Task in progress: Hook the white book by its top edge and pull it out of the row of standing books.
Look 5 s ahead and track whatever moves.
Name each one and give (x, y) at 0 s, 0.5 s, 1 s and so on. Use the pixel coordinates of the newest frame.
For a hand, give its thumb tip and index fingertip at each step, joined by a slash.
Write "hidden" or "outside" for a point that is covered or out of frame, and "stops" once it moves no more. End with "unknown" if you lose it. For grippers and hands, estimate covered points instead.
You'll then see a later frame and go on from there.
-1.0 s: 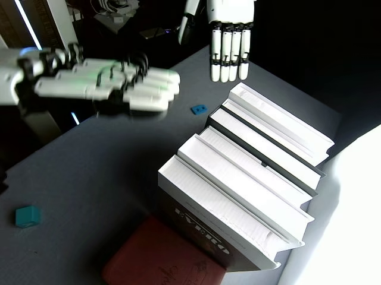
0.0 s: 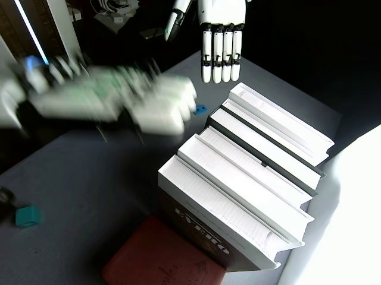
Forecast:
white hardcover book: (226, 208) (226, 208) (226, 208) (224, 206) (213, 195) (203, 186) (200, 184) (191, 178) (172, 172) (166, 178) (166, 178)
left robot hand: (122, 102)/(194, 90) (134, 130)/(205, 124) (143, 140)/(212, 139) (139, 139)/(207, 140) (117, 122)/(183, 122) (99, 107)/(163, 105) (95, 105)/(158, 103) (86, 102)/(146, 102) (70, 97)/(122, 104) (69, 97)/(122, 106) (81, 84)/(138, 85)

